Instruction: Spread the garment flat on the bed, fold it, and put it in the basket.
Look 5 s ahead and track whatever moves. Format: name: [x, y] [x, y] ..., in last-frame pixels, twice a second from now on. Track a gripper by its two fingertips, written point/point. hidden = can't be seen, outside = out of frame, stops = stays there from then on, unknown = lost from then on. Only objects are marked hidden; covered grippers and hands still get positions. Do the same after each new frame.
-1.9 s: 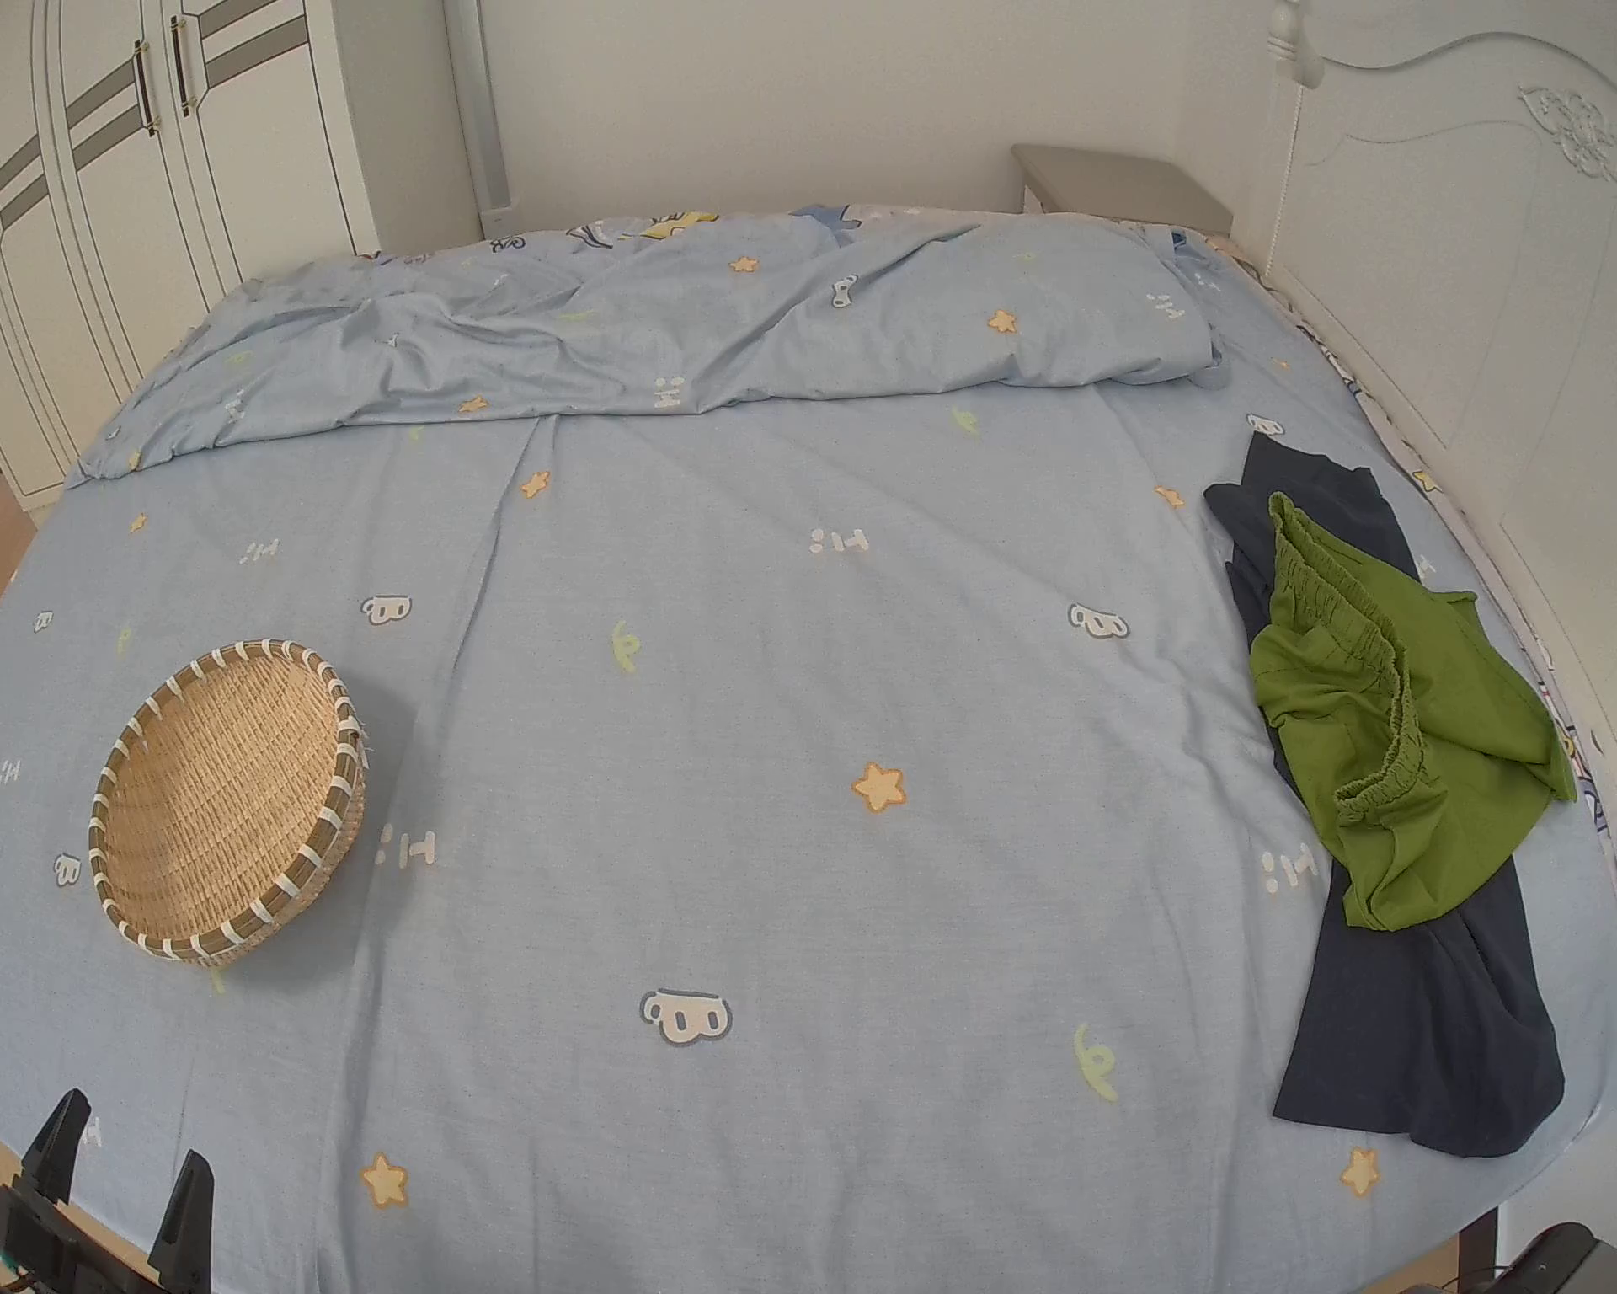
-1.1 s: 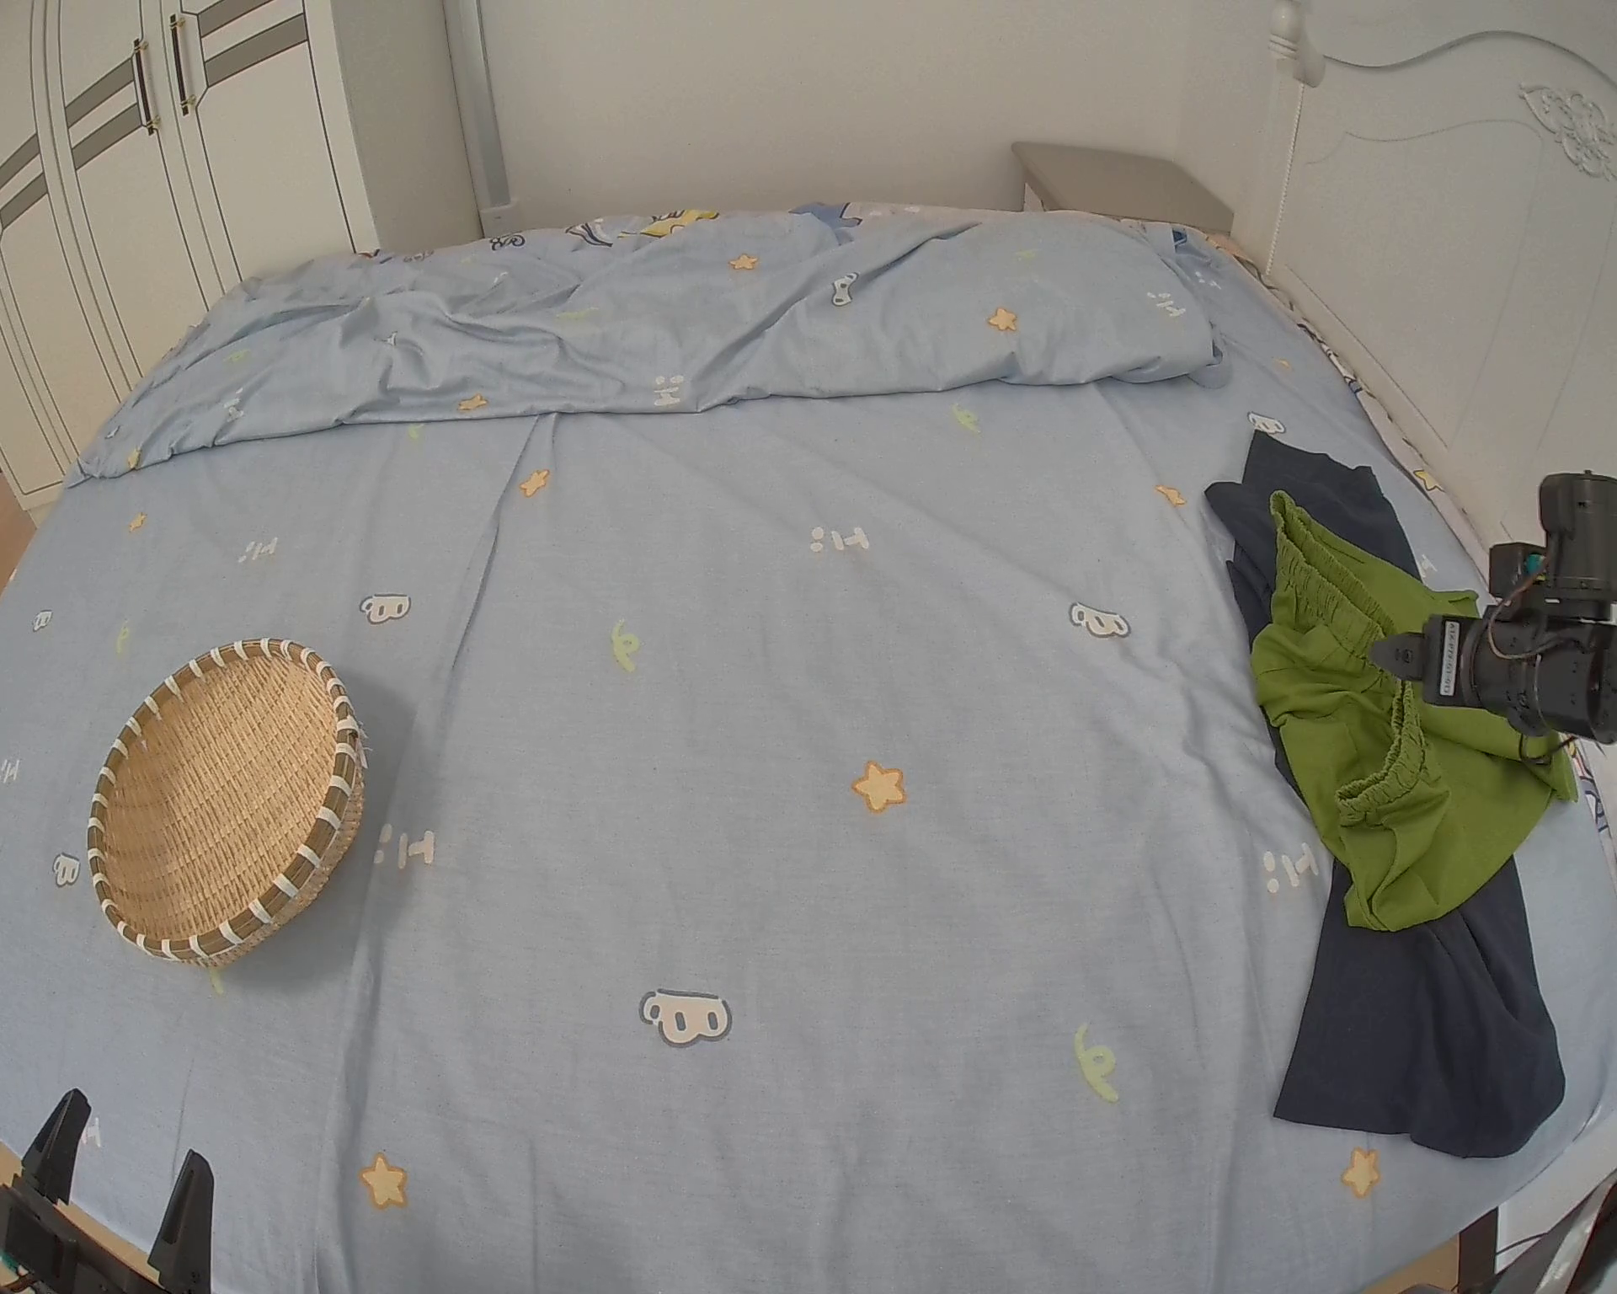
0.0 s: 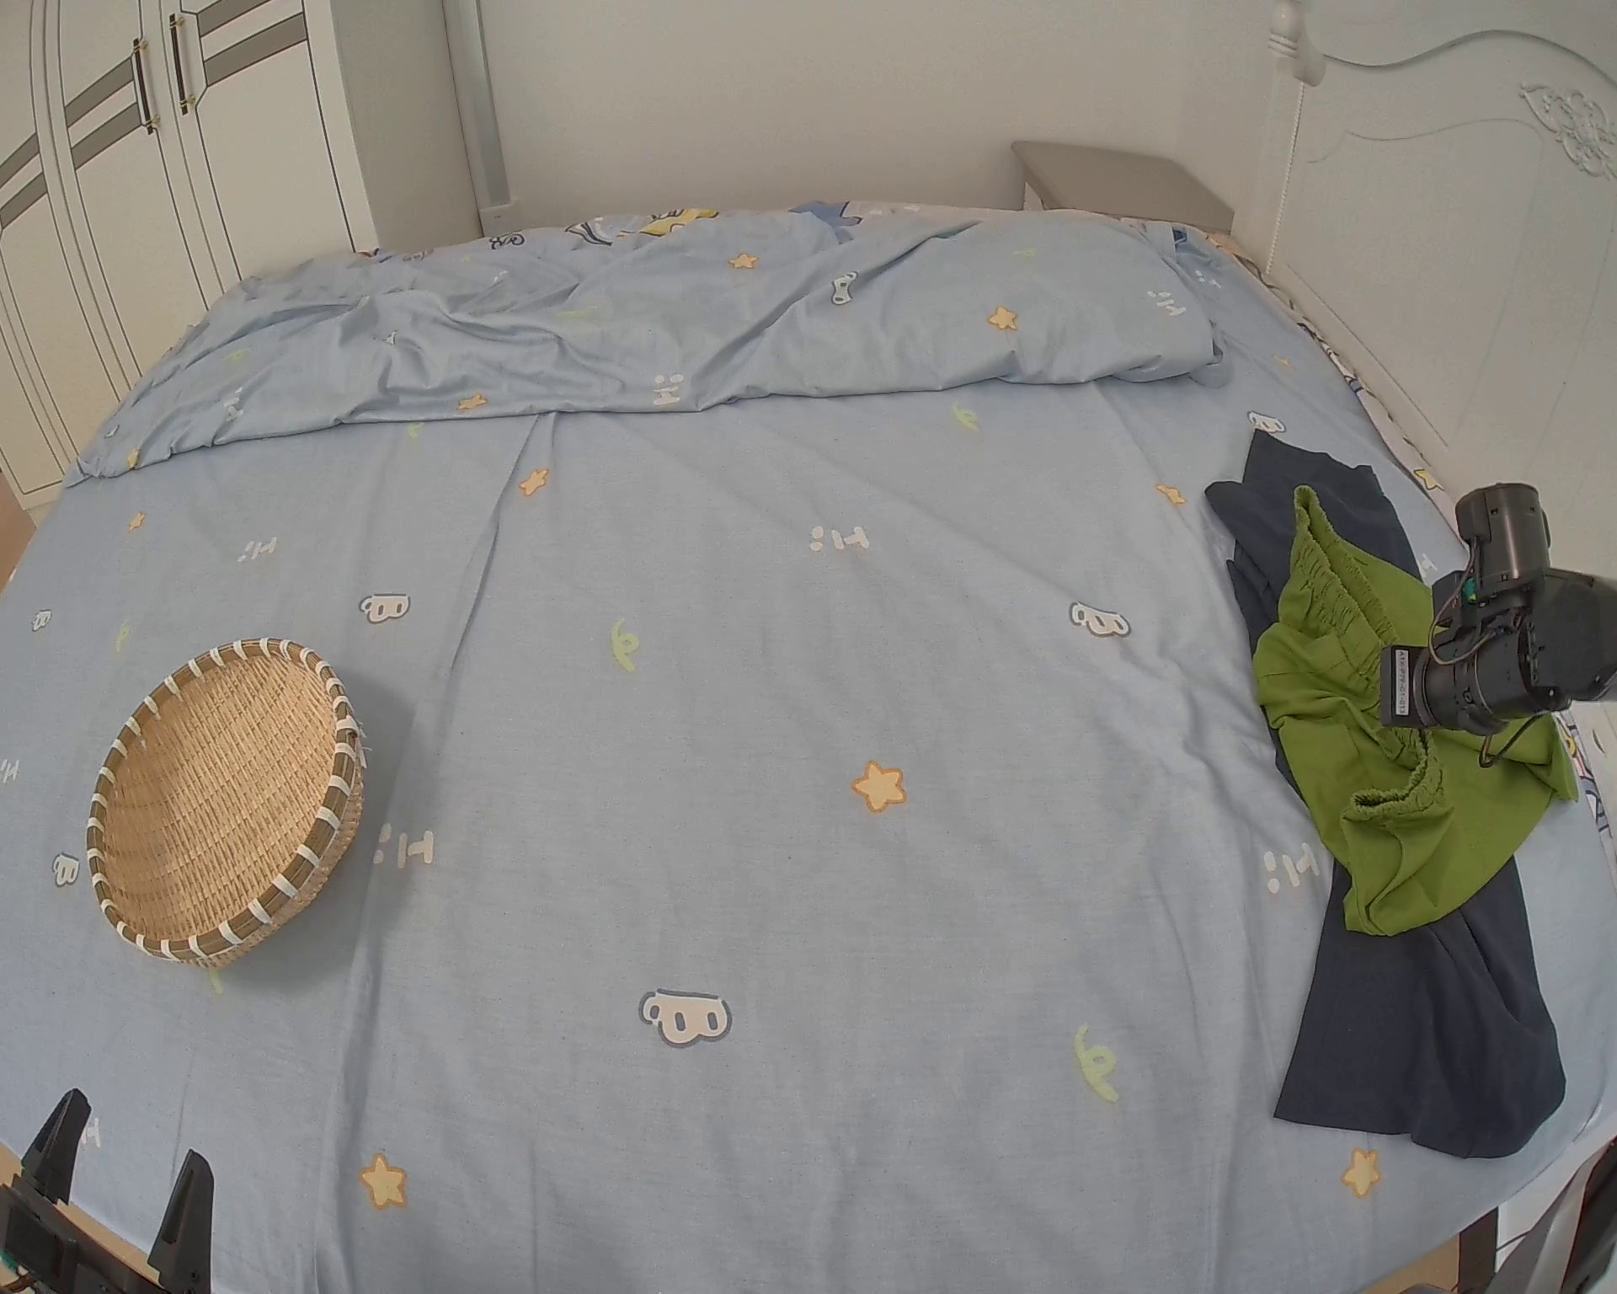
green shorts: [1402, 720] [1405, 682] [1319, 781] [1081, 834] [998, 892] [953, 906] [940, 897] stops
robot's left gripper: [76, 1085]/[188, 1149] [76, 1085]/[188, 1149] [76, 1085]/[188, 1149] [76, 1085]/[189, 1149] [76, 1085]/[189, 1149] [77, 1085]/[191, 1151] [8, 1021]/[94, 1120] [197, 947]/[248, 1031] [419, 927]/[487, 974] [561, 986]/[622, 1039] [589, 978]/[651, 1032]
robot's right gripper: [1379, 703]/[1390, 703] [1301, 594]/[1314, 597] [1144, 695]/[1160, 696] [856, 587]/[879, 592] [620, 658]/[709, 667] [573, 789]/[755, 783] [690, 771]/[869, 776] [1045, 770]/[1138, 798] [1230, 762]/[1265, 788] [1268, 778]/[1290, 795] [1265, 789]/[1288, 804]

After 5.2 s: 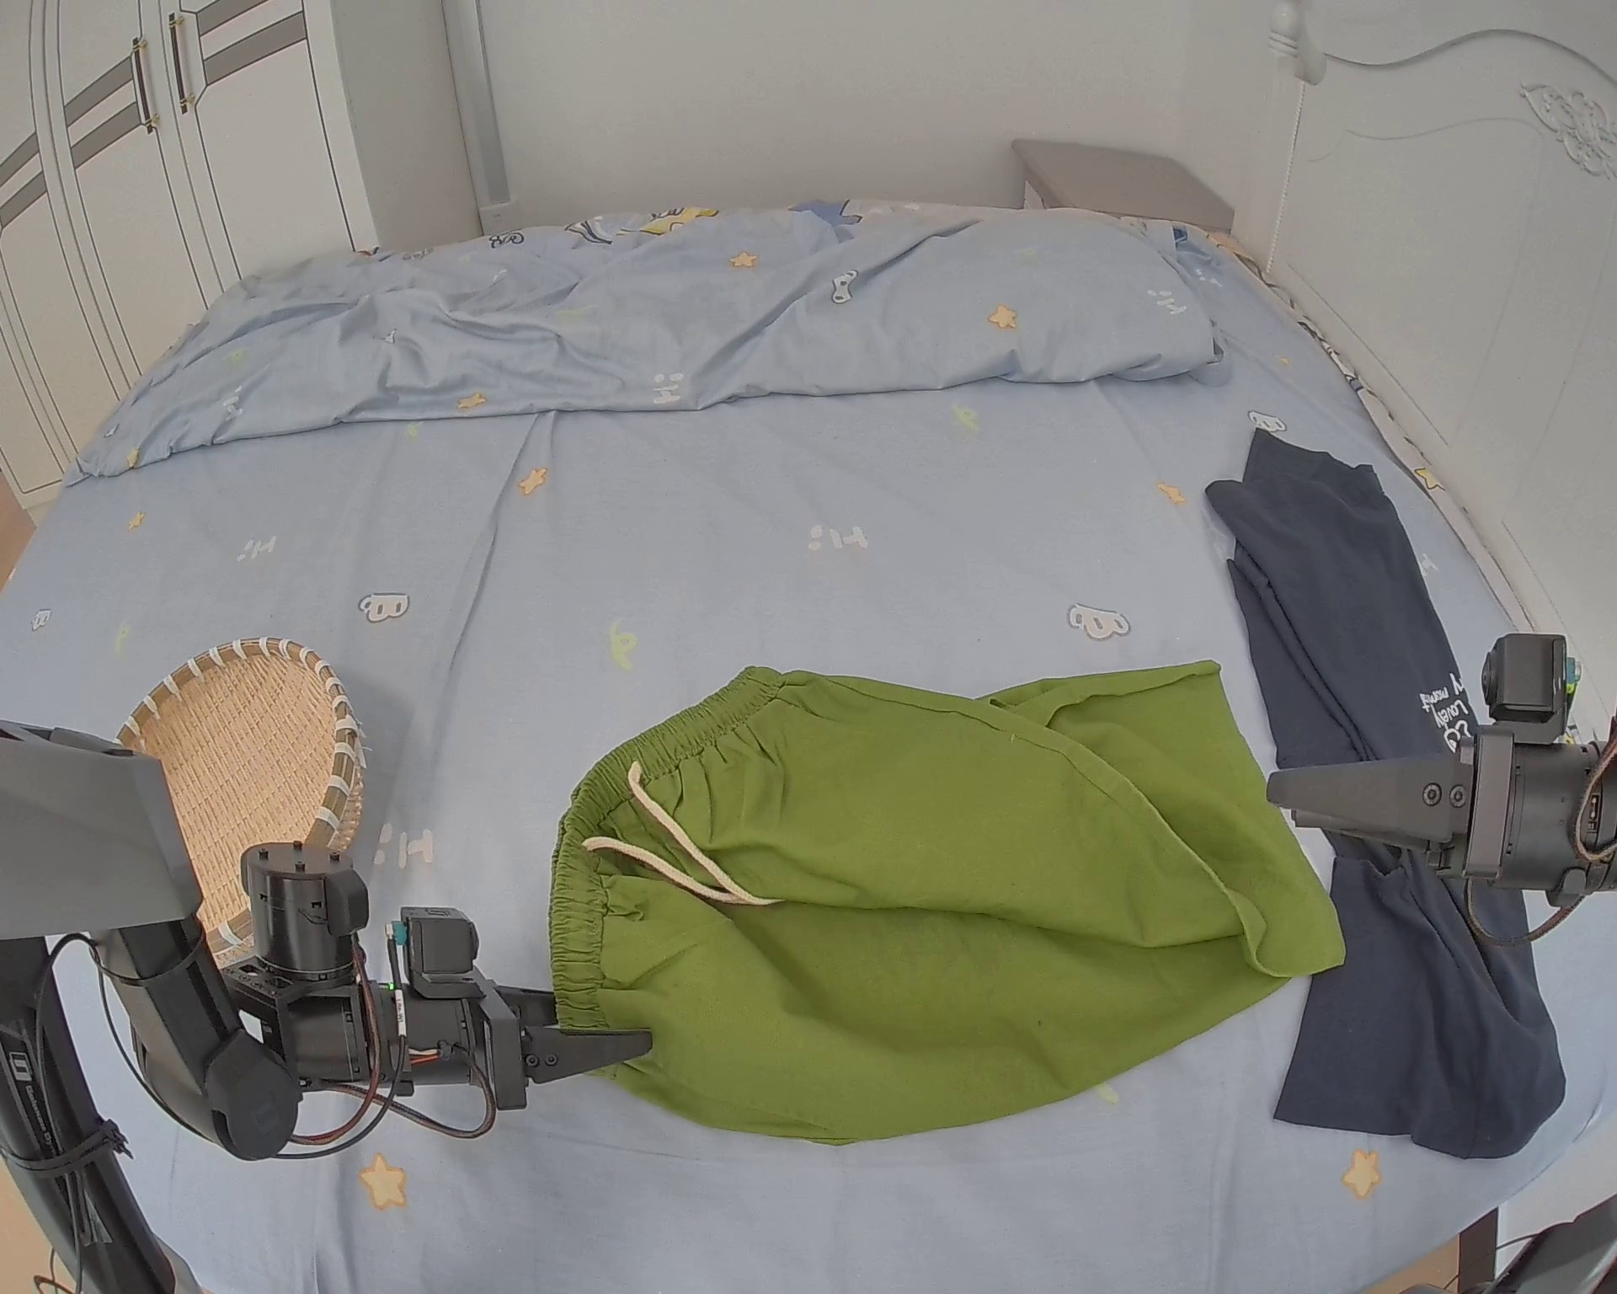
green shorts: [940, 897] [932, 902] [864, 915] [822, 922] [817, 921] [812, 920] [811, 920] [811, 919] [812, 916] [813, 913] [834, 888]
robot's left gripper: [598, 995]/[638, 1030] [599, 1035]/[605, 1038] [497, 1081]/[503, 1078] [412, 1021]/[417, 1019] [411, 1015]/[416, 1013] [411, 1013]/[416, 1011] stops
robot's right gripper: [1265, 788]/[1288, 804] [1266, 785]/[1290, 802] [1252, 827]/[1283, 841] [1241, 976]/[1294, 969] [1207, 1042]/[1268, 1020] [1154, 982]/[1246, 920] [1080, 1080]/[1188, 992] [1128, 1043]/[1135, 1037] [1157, 980]/[1164, 976] [1171, 828]/[1177, 825] [1213, 571]/[1218, 571]

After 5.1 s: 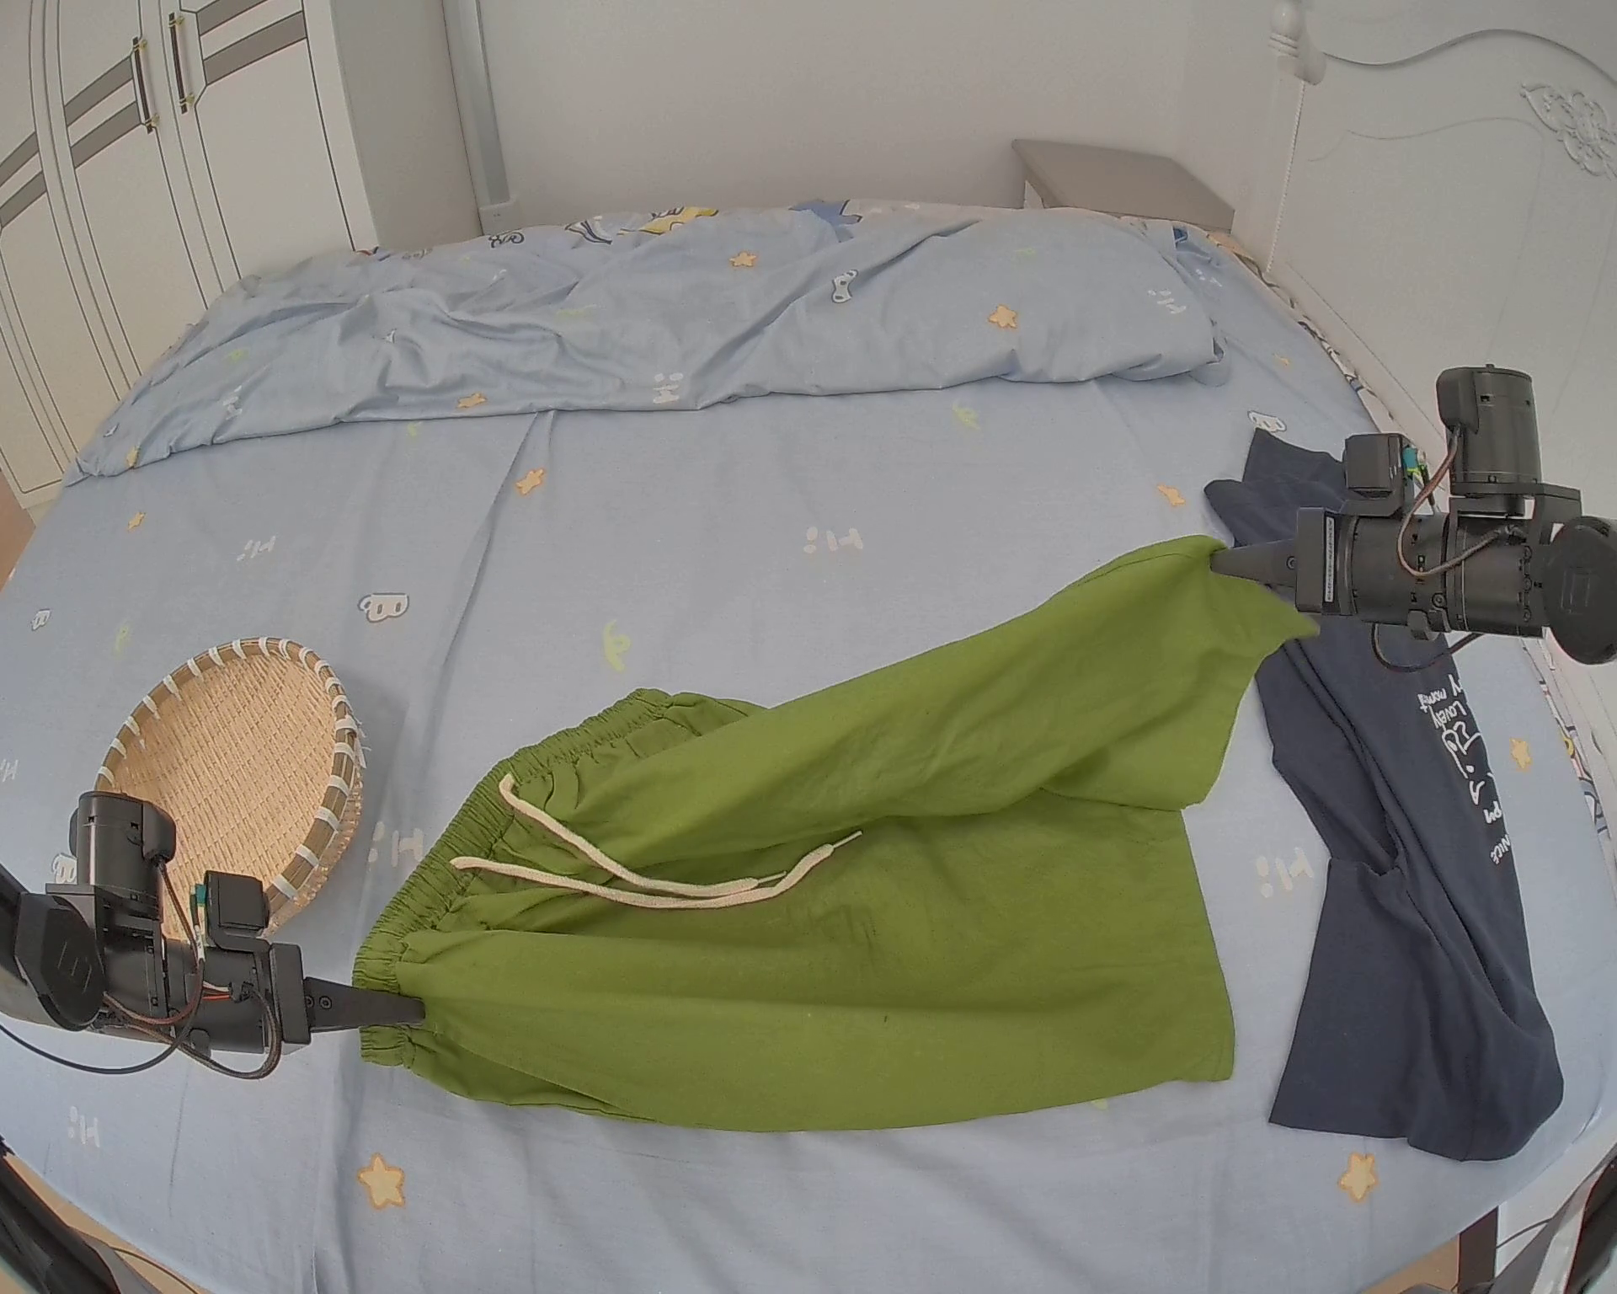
green shorts: [839, 882] [819, 915] [819, 915] [819, 915] [819, 915] [819, 915] [819, 915] [819, 915] [819, 915] [819, 932] [816, 988]
robot's left gripper: [405, 1001]/[410, 999] [404, 998]/[409, 996] [409, 1003]/[414, 1001] [409, 1003]/[414, 1001] [407, 1000]/[412, 998] [406, 996]/[411, 994] [407, 996]/[411, 994] [407, 996]/[412, 994] [406, 996]/[411, 994] [395, 1000]/[399, 997] [378, 1093]/[383, 1090]
robot's right gripper: [1208, 562]/[1217, 562] [1175, 572]/[1243, 587] [1306, 710]/[1333, 745] [1311, 999]/[1316, 1000] [1246, 1026]/[1266, 1029] [1199, 1035]/[1232, 1044] [1173, 1051]/[1212, 1060] [1143, 1059]/[1183, 1067] [1155, 1061]/[1168, 1065] [1182, 1070]/[1186, 1071] [1210, 1146]/[1214, 1147]

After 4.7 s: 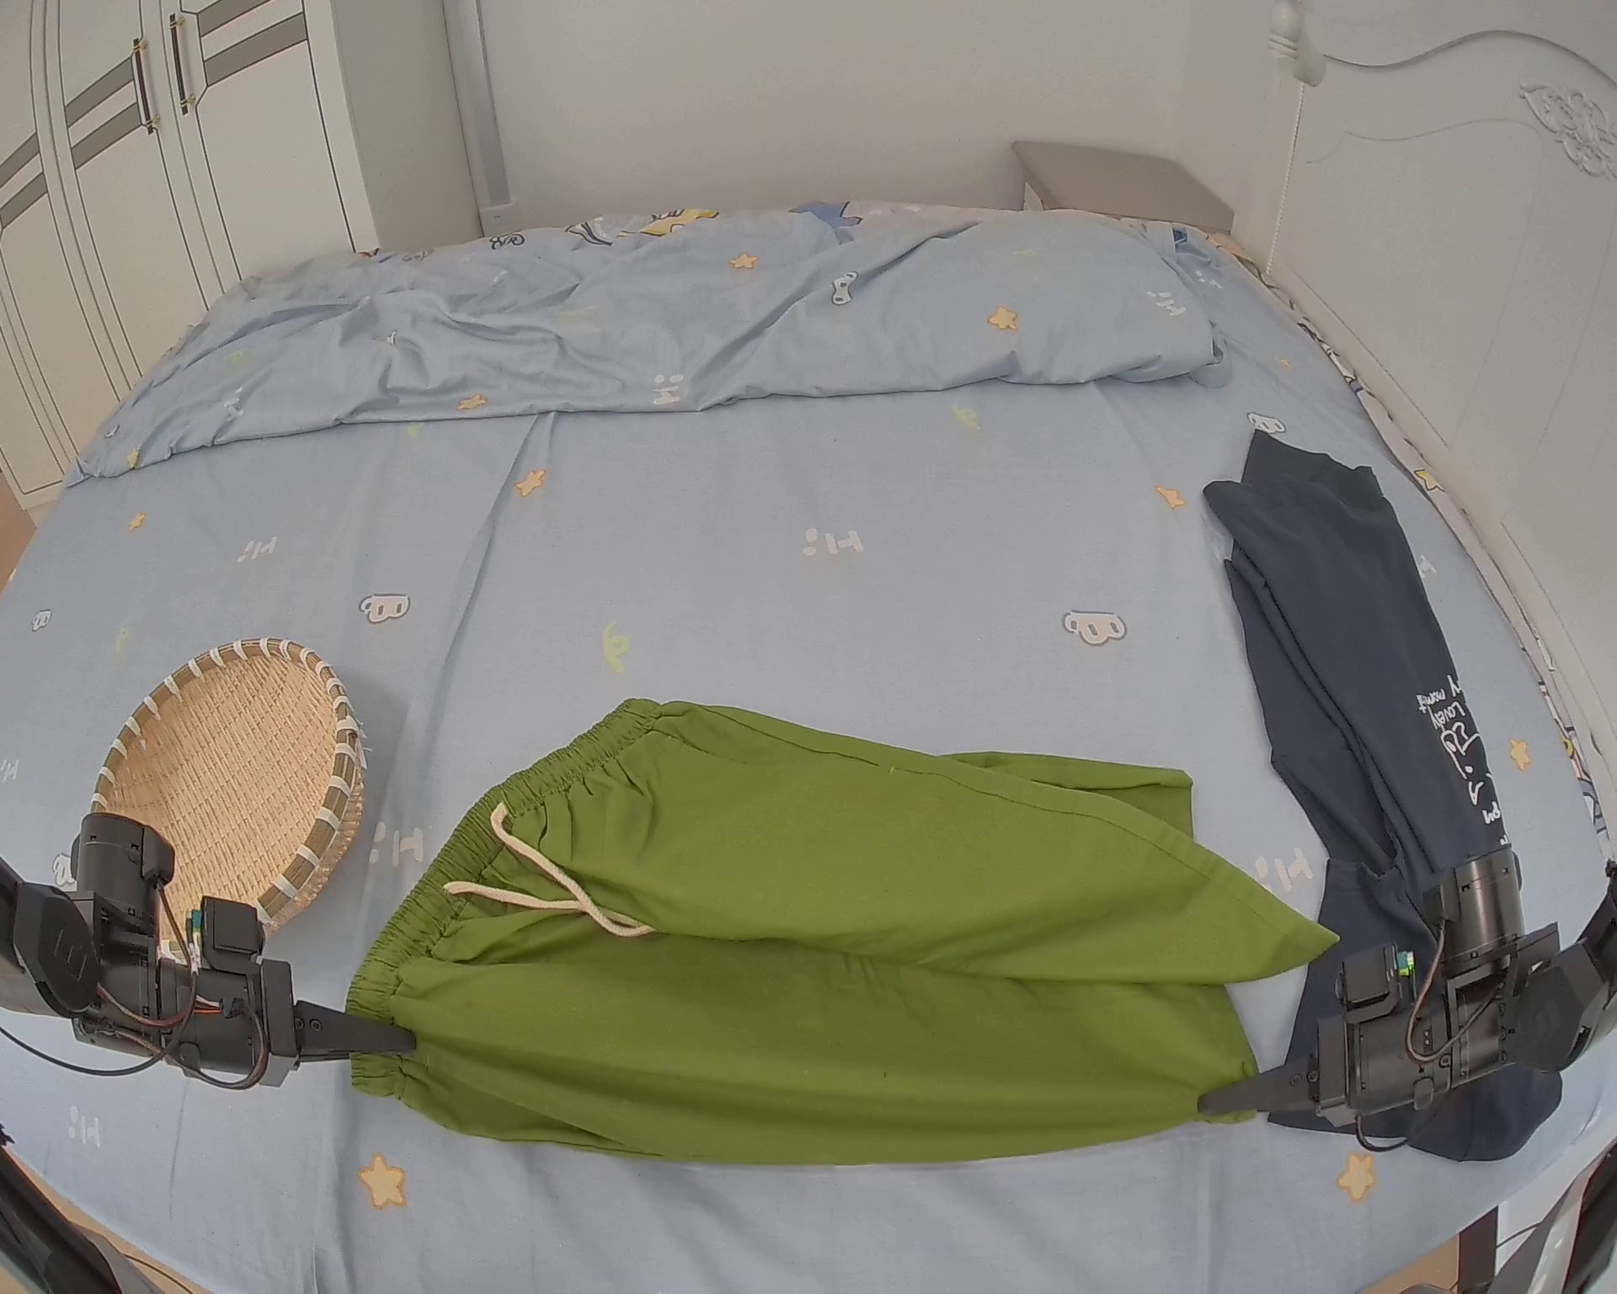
green shorts: [819, 943] [814, 1019] [814, 1036] [814, 1036] [814, 1036] [814, 1036] [814, 1036] [813, 1035] [808, 1028] stops
robot's left gripper: [395, 1031]/[400, 1028] [377, 1114]/[381, 1111] [378, 1148]/[394, 1141] [358, 1145]/[405, 1125] [289, 992]/[333, 953] [379, 748]/[430, 703] [522, 749]/[588, 709] [578, 793]/[647, 758] [608, 796]/[615, 793] [555, 745]/[562, 741] [553, 738]/[559, 734]
robot's right gripper: [1198, 1099]/[1202, 1101] [1205, 1193]/[1209, 1193] [1192, 1217]/[1206, 1216] [1194, 1212]/[1233, 1201] [1288, 1111]/[1312, 1092] [1341, 877]/[1350, 869] [1261, 871]/[1296, 864] [1245, 878]/[1283, 872] [1245, 873]/[1283, 869] [1272, 894]/[1317, 899] [1271, 962]/[1319, 964]

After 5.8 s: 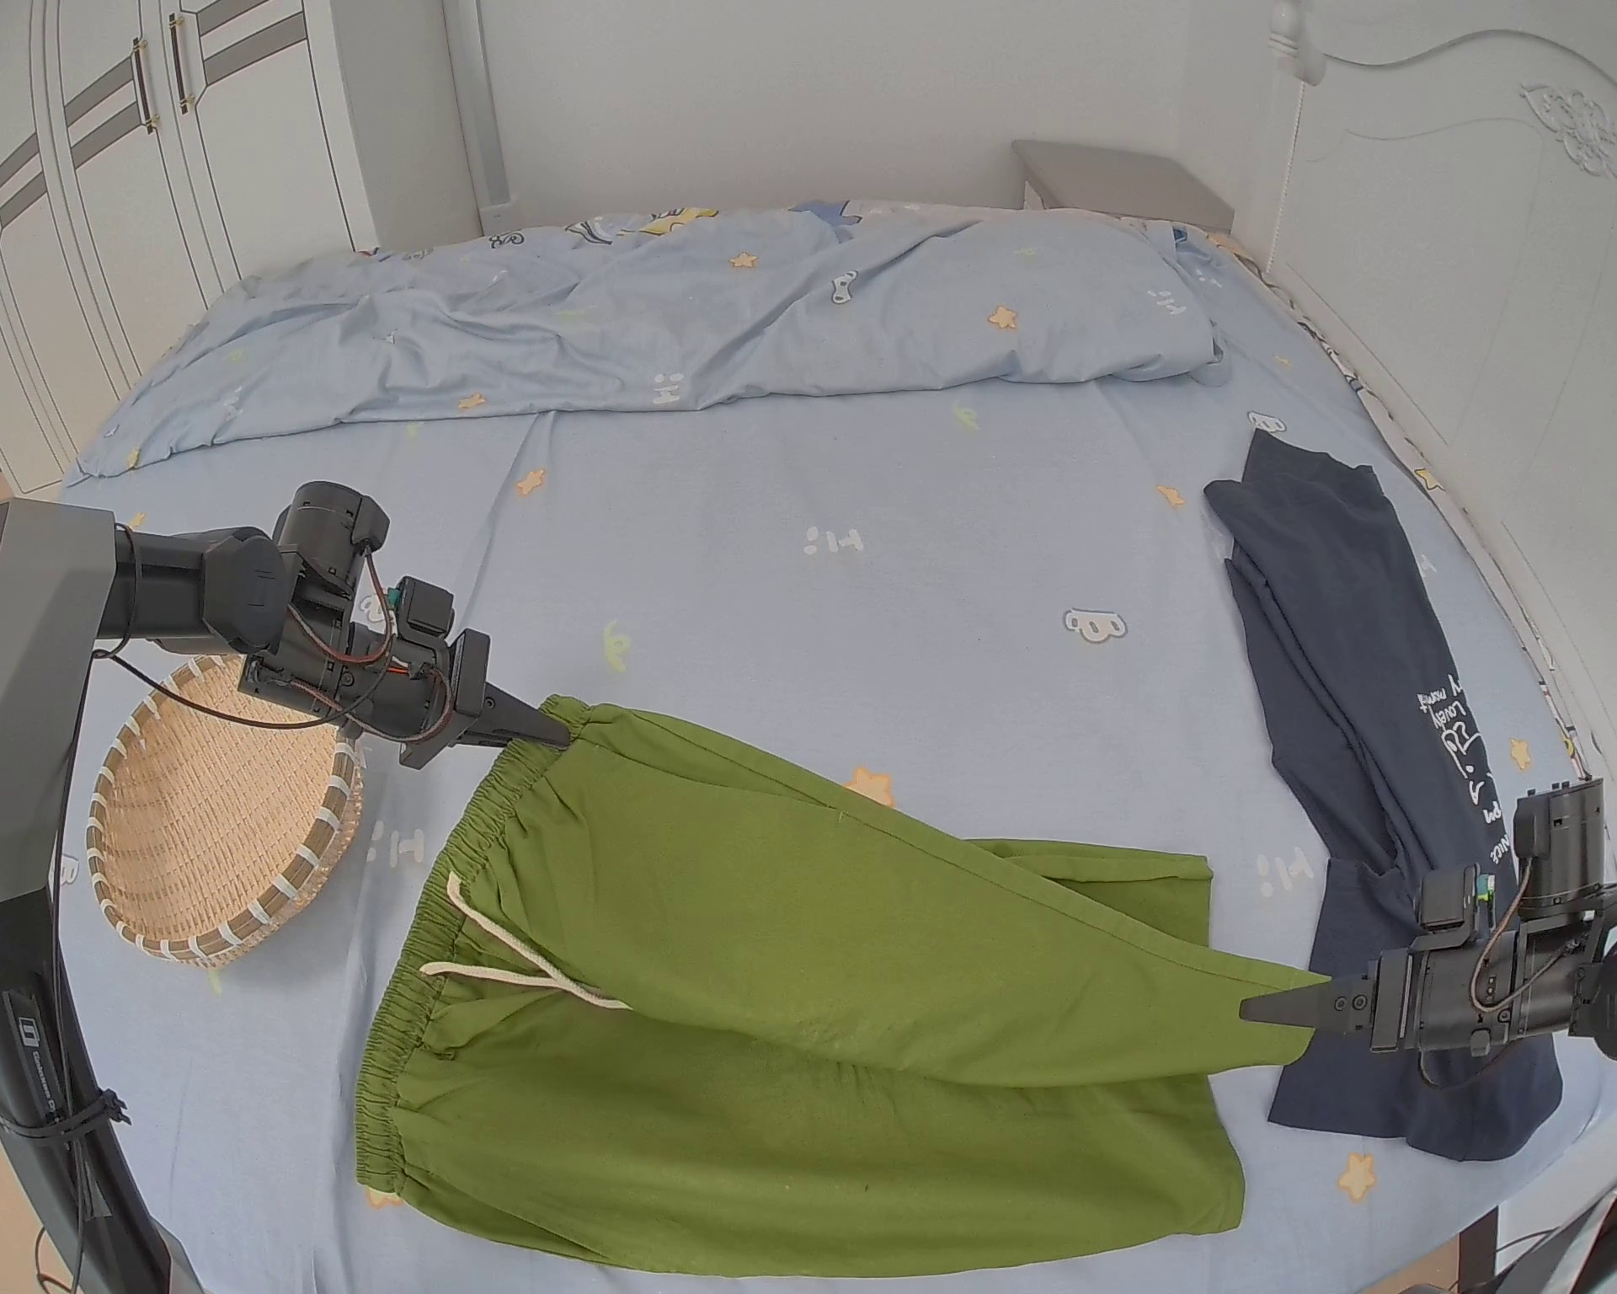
green shorts: [798, 1011] [798, 1009] [807, 980] [814, 929] [814, 877] [810, 887] [806, 900] [803, 905] stops
robot's left gripper: [550, 732]/[556, 728] [550, 732]/[556, 728] [517, 713]/[523, 708] [443, 658]/[449, 653] [420, 626]/[426, 621] [432, 624]/[438, 620] [450, 633]/[455, 629] [453, 638]/[459, 635] [459, 635]/[464, 632] [416, 631]/[472, 603] [401, 625]/[471, 586]
robot's right gripper: [1236, 1010]/[1286, 1008] [1259, 1008]/[1263, 1008] [1266, 820]/[1270, 821] [1215, 603]/[1219, 605] [1162, 492]/[1166, 495] [1130, 512]/[1134, 514] [1100, 557]/[1104, 559] [1093, 605]/[1108, 614] [1086, 578]/[1147, 613] [1126, 528]/[1187, 567] [1153, 562]/[1215, 604]

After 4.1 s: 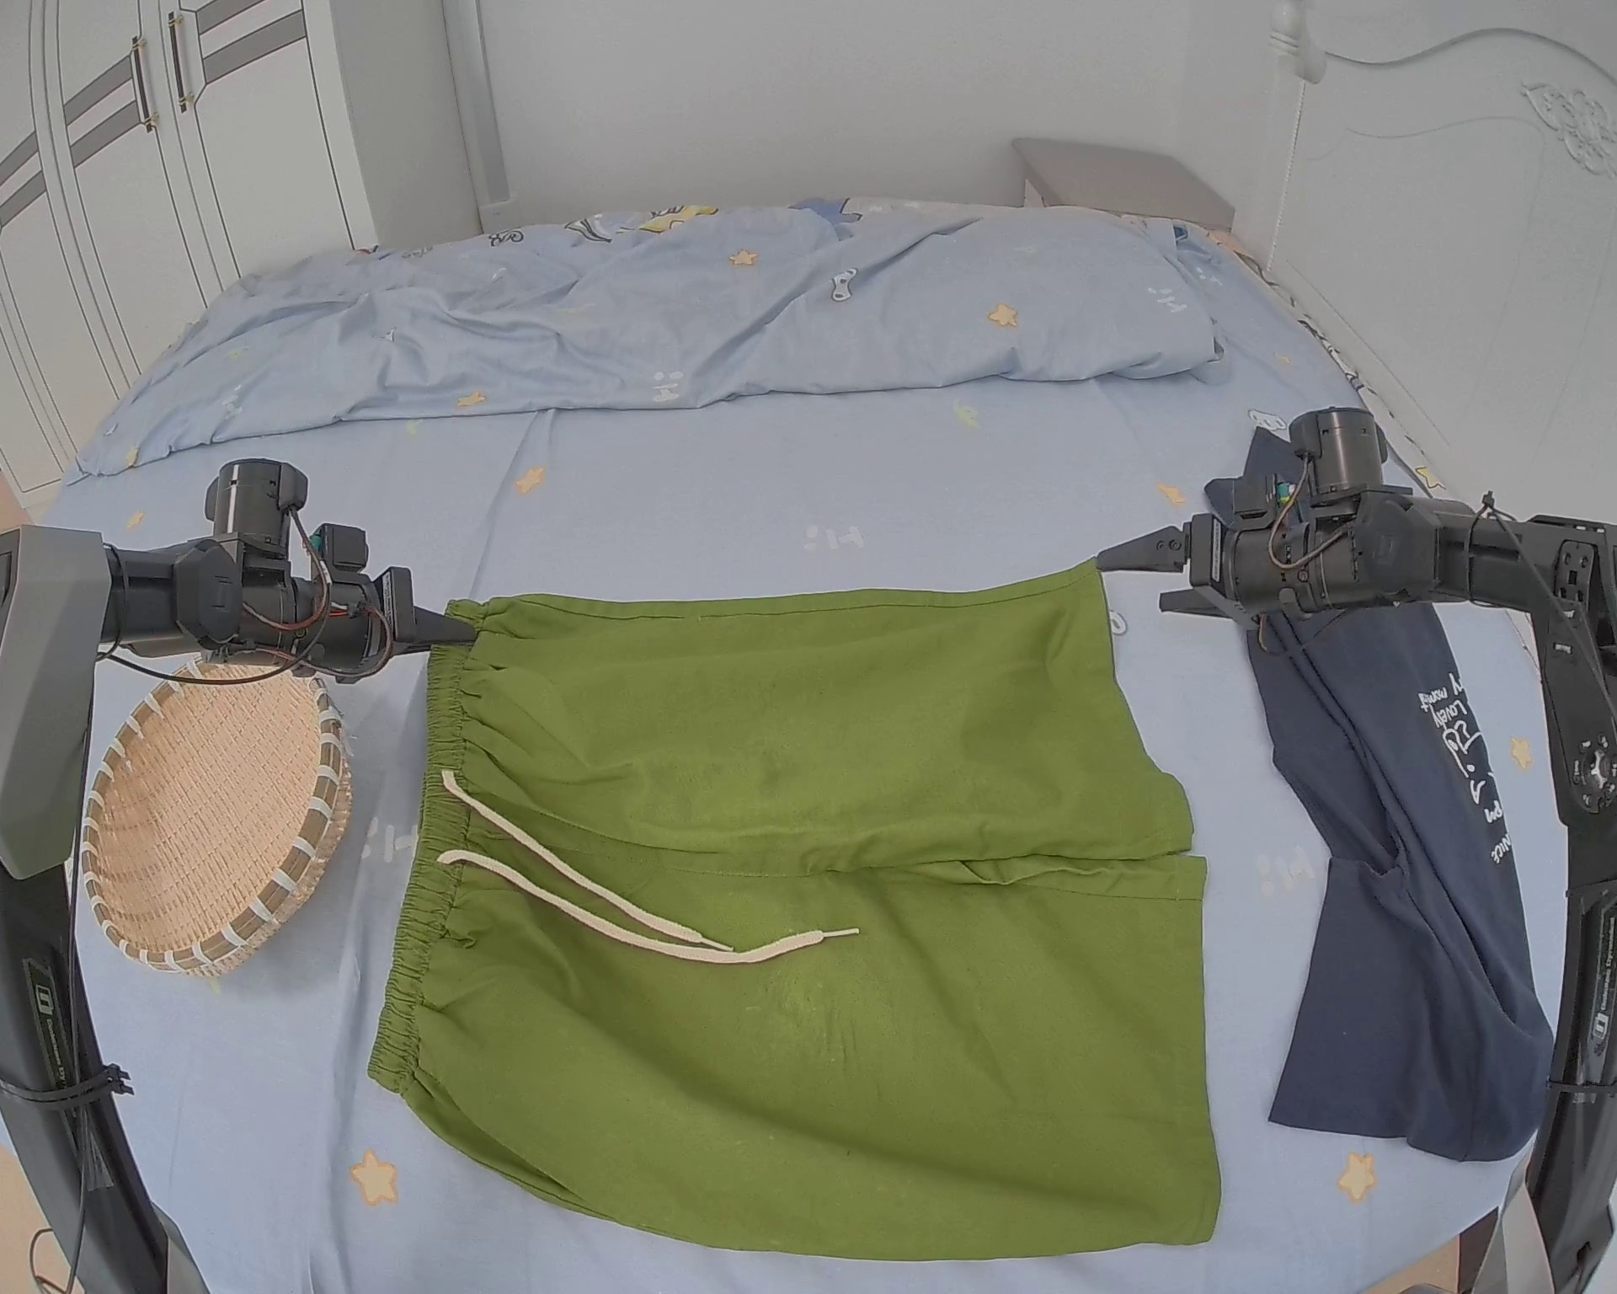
robot's left gripper: [456, 631]/[462, 628] [409, 629]/[476, 595] [398, 633]/[468, 592] [390, 854]/[458, 808] [378, 1117]/[440, 1094] [376, 1125]/[436, 1105] [385, 1077]/[445, 1060] [413, 1063]/[419, 1062] [394, 1107]/[401, 1106] stops
robot's right gripper: [1095, 564]/[1155, 600] [1130, 528]/[1191, 567] [1163, 599]/[1224, 641] [1206, 797]/[1265, 827] [1251, 960]/[1304, 964] [1264, 981]/[1314, 979] [1266, 979]/[1316, 977] [1264, 982]/[1315, 980] [1242, 1103]/[1298, 1095] [1192, 1179]/[1251, 1159] [1129, 1249]/[1190, 1219]

